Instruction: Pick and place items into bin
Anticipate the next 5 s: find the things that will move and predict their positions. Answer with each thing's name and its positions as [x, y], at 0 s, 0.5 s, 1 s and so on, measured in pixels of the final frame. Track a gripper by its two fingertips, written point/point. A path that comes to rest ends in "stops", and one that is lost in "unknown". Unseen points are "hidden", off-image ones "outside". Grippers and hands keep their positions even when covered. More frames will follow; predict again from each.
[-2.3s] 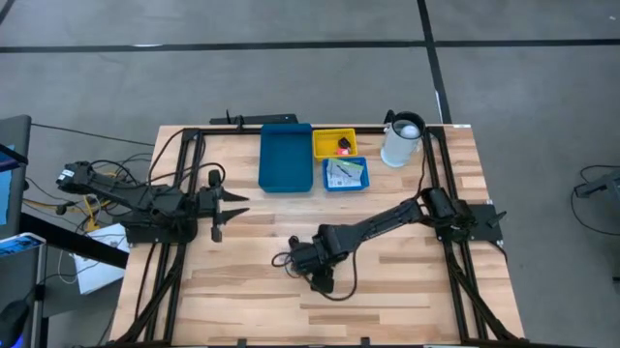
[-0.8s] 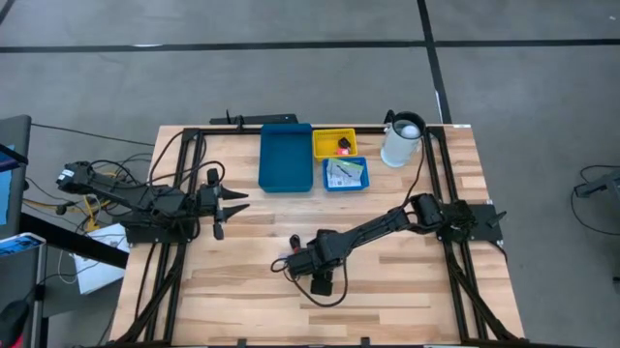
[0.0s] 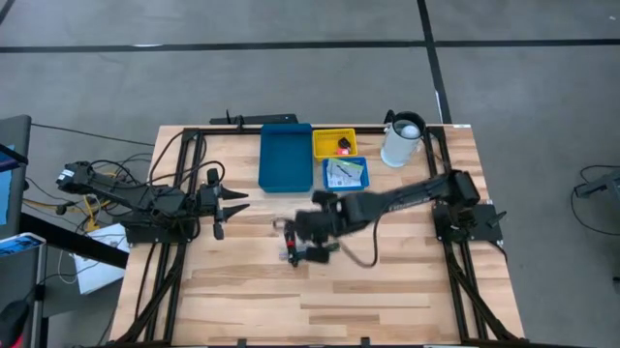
black bundled cable: hidden [284, 148] [284, 139] [284, 139] [285, 145] [282, 163] [272, 181] stops
robot's right gripper: [307, 230]/[308, 227] [284, 153]/[285, 150] [284, 143]/[286, 139] [283, 144]/[286, 139] [283, 144]/[286, 139] [282, 145]/[287, 138] [282, 145]/[287, 138] [298, 173]/[301, 165] [299, 221]/[301, 213] [306, 240]/[308, 231] [311, 253]/[314, 245]

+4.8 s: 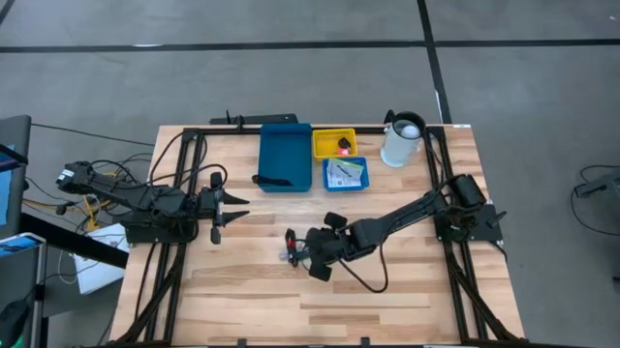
green bundled cable: [316, 252] [316, 252] [317, 250] [319, 244] [312, 250] [302, 217] [291, 175] [278, 154] [287, 178] stops
black cable with red strap: [292, 247] [292, 247] [297, 243] [301, 228] [302, 222] stops
white bundled cable: [294, 250] [294, 250] [295, 249] [299, 232] [300, 225] stops
robot's left gripper: [250, 203]/[250, 210] [250, 203]/[250, 210] [250, 203]/[250, 210] [250, 203]/[250, 210] [250, 203]/[250, 210] [250, 203]/[250, 210] [250, 203]/[250, 210] [250, 203]/[250, 210] [250, 203]/[250, 210] [250, 204]/[251, 211] [269, 217]/[269, 224]
robot's right gripper: [311, 249]/[313, 242] [314, 256]/[317, 249] [321, 251]/[324, 245] [326, 247]/[327, 244] [321, 254]/[321, 253] [303, 248]/[303, 248] [295, 180]/[295, 180] [283, 160]/[284, 159] [285, 165]/[289, 161] [286, 195]/[292, 186] [320, 233]/[325, 223]

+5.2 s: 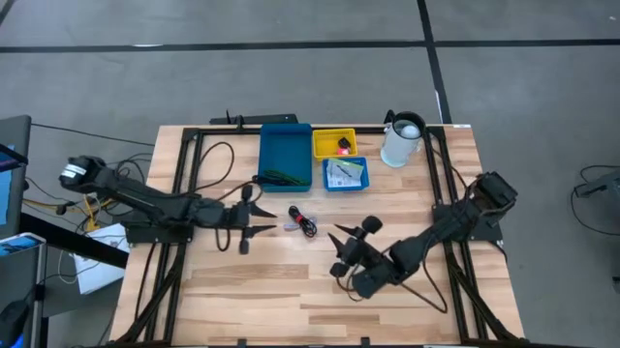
robot's left gripper: [276, 217]/[276, 224] [286, 228]/[285, 235] [291, 216]/[288, 222] [295, 215]/[293, 221] [297, 228]/[294, 234] [297, 225]/[293, 233] [298, 218]/[292, 229] [300, 219]/[294, 230] [303, 218]/[297, 229] stops

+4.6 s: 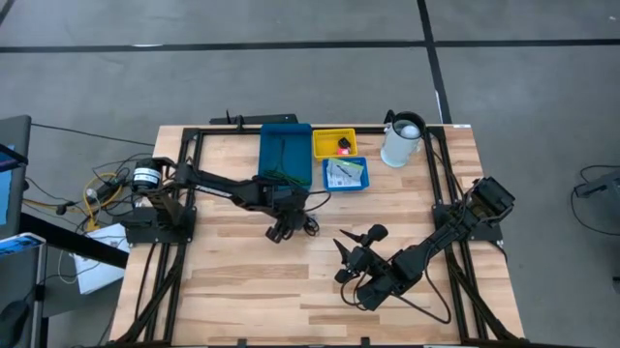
black cable with red strap: [304, 220] [304, 220] [304, 220] [302, 221] [300, 221] [302, 223] [305, 223] [308, 207] [289, 157] [282, 156] [281, 166]
robot's left gripper: [304, 217]/[298, 227] [306, 216]/[299, 227] [305, 212]/[299, 223] [304, 216]/[298, 226] [301, 219]/[297, 226] [300, 224]/[297, 227] [303, 225]/[301, 229] [305, 207]/[303, 210] [285, 152]/[284, 156] [279, 143]/[280, 149] [286, 162]/[285, 172]
robot's right gripper: [334, 238]/[340, 230] [334, 238]/[340, 230] [334, 238]/[340, 230] [334, 238]/[340, 230] [334, 238]/[340, 230] [334, 238]/[340, 230] [334, 238]/[340, 230] [333, 240]/[339, 232] [332, 243]/[337, 236] [331, 250]/[336, 242] [331, 253]/[335, 246]

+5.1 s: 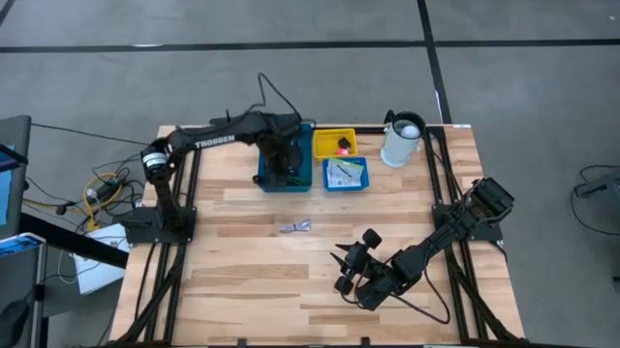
white bundled cable: [294, 227] [294, 227] [294, 227] [294, 227] [294, 228] [293, 229] hidden hidden hidden [288, 152] [288, 152]
robot's left gripper: [288, 173]/[287, 183] [287, 206]/[285, 216] [295, 220]/[292, 231] [293, 225]/[290, 235] [289, 231]/[288, 235] [275, 232]/[275, 233] [268, 200]/[268, 200] [285, 167]/[284, 167] [281, 144]/[281, 146] [283, 142]/[284, 148] [299, 138]/[299, 143]

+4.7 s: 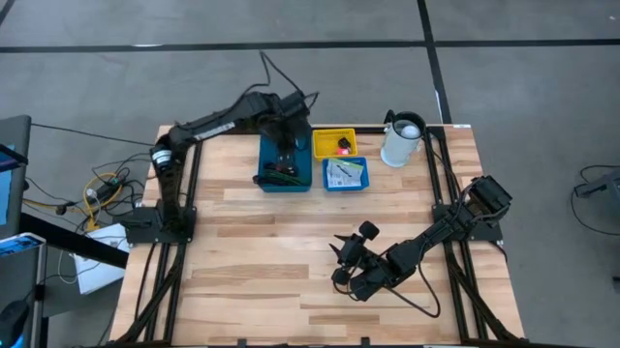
robot's left gripper: [288, 144]/[289, 150] [297, 130]/[297, 135] [264, 139]/[264, 145] [247, 170]/[247, 175] [237, 186]/[236, 192] [238, 185]/[238, 190] stops
robot's right gripper: [330, 243]/[334, 236] [330, 242]/[334, 235] [329, 241]/[333, 234] [320, 231]/[325, 224] [312, 227]/[316, 219] [317, 212]/[322, 204] [367, 173]/[372, 166] [373, 207]/[372, 200] [387, 238]/[382, 230] [385, 240]/[380, 232] [383, 241]/[379, 234]

